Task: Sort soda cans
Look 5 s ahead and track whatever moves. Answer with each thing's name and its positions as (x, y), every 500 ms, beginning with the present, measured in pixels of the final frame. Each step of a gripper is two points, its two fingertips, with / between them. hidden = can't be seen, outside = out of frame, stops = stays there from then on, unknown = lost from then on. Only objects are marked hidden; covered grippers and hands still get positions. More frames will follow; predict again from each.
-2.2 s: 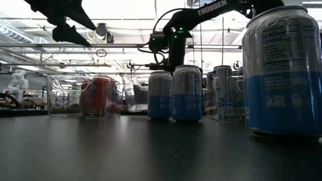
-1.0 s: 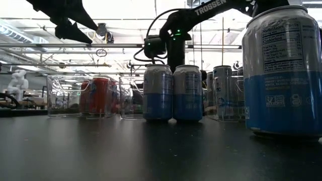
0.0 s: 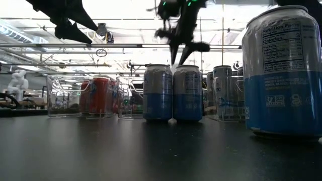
clear plastic bin: (236, 99) (236, 99) (236, 99) (236, 99) (236, 99) (236, 99) (236, 99) (232, 99) (228, 99) (225, 99) (223, 99)
slim silver can: (222, 93) (222, 93) (222, 93) (222, 93) (222, 93) (222, 93) (222, 93) (215, 93) (207, 93) (203, 93) (201, 93)
slim silver can: (246, 93) (246, 93) (246, 93) (246, 93) (246, 93) (246, 93) (246, 93) (239, 93) (231, 93) (227, 93) (225, 93)
robot's left gripper: (93, 43)/(98, 30) (93, 43)/(98, 30) (93, 43)/(98, 29) (99, 35)/(104, 19) (100, 32)/(106, 15) stops
robot's right gripper: (173, 66)/(179, 67) (210, 29)/(215, 31) (280, 52)/(283, 53) (291, 77)/(291, 77) (288, 91)/(288, 91) (298, 110)/(298, 110) (296, 116)/(296, 116) (287, 121)/(287, 121) (268, 120)/(268, 120) (259, 121)/(259, 121) (257, 120)/(257, 120)

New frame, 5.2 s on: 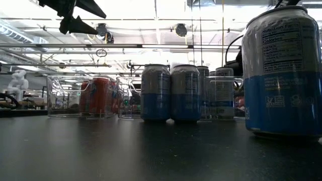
clear plastic bin: (223, 99) (214, 99) stops
slim silver can: (201, 93) (192, 93) stops
slim silver can: (224, 93) (216, 93) stops
slim silver can: (216, 94) (206, 94) stops
robot's left gripper: (99, 33)/(107, 17) (99, 33)/(107, 17) (99, 33)/(107, 17) (102, 38)/(109, 21) (111, 30)/(116, 16) (116, 37)/(121, 24) (149, 18)/(162, 1) (181, 2)/outside outside outside (182, 2)/outside
robot's right gripper: (256, 120)/(256, 120) (244, 118)/(244, 118) (261, 112)/(261, 112) (276, 73)/(276, 73) (247, 52)/(247, 52) (266, 50)/(266, 50) outside outside outside outside outside

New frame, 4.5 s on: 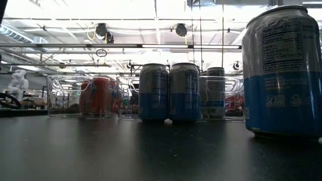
blue and white soda can: (284, 73) (284, 73) (284, 73) (284, 73) (284, 73) (284, 73) (284, 73) (284, 73) (284, 73) (245, 56) (197, 34)
robot's left gripper: outside (182, 2)/outside (138, 23)/outside (108, 40)/(107, 4) (96, 18)/outside (98, 23)/outside (93, 27)/outside (82, 36)/(64, 7) (74, 23)/outside (70, 16)/outside (67, 17)/outside
robot's right gripper: outside outside (298, 9)/(298, 10) outside outside outside outside outside (247, 10)/(242, 41) (296, 47)/(277, 70) (287, 51)/(280, 69)

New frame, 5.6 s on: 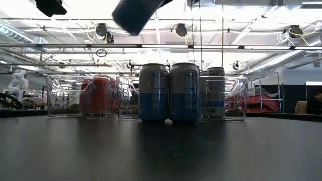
blue and white soda can: (139, 7) (143, 28) (149, 59) hidden hidden hidden hidden hidden hidden hidden hidden
robot's left gripper: (66, 13)/outside (63, 12)/outside (68, 17)/outside (68, 19)/outside (70, 16)/outside (71, 15)/outside (71, 15)/outside (72, 14)/outside (70, 13)/outside stops
robot's right gripper: outside/(154, 7) (136, 22)/(149, 34) (145, 51)/(156, 56) (150, 85)/(160, 86) (156, 92)/(165, 91) (154, 91)/(162, 89) (160, 64)/(170, 66) (169, 33)/(182, 41) (182, 45)/(199, 53) (177, 71)/(193, 78) (176, 74)/(190, 80)

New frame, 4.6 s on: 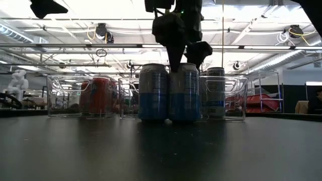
blue and white soda can: (184, 93) (187, 93) (193, 93) (217, 98) (240, 104) (244, 106) (244, 106) (249, 106) (245, 107) (229, 107) (213, 107)
slim silver can: (206, 94) (204, 94) hidden hidden (185, 93) stops
robot's left gripper: (69, 12)/outside (70, 13)/outside (70, 13)/outside (70, 13)/outside (70, 13)/outside (70, 13)/outside (78, 19)/outside (154, 6)/outside (253, 22)/(271, 7) (255, 98)/(276, 101) (235, 107)/(249, 110)
robot's right gripper: (174, 72)/(190, 79) (180, 74)/(193, 80) (183, 71)/(196, 77) (181, 69)/(195, 76) (181, 70)/(194, 76) (184, 40)/(200, 51) (240, 13)/(263, 28) outside outside outside outside

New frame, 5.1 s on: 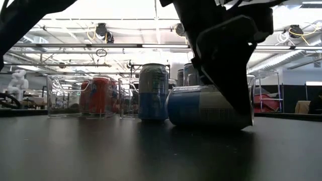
blue and white soda can: (210, 107) (210, 107) (211, 107) (213, 107) (211, 106) (223, 89) (233, 60) (201, 37) (159, 22) (139, 14) (117, 23)
robot's left gripper: (232, 108)/(245, 112) (230, 108)/(234, 115) (231, 102)/(235, 114) (232, 102)/(237, 113) (230, 103)/(238, 111) (237, 82)/(261, 74) (243, 59)/(275, 46) (204, 27)/(226, 23) (160, 14)/(174, 22) outside (103, 18)/(121, 17)

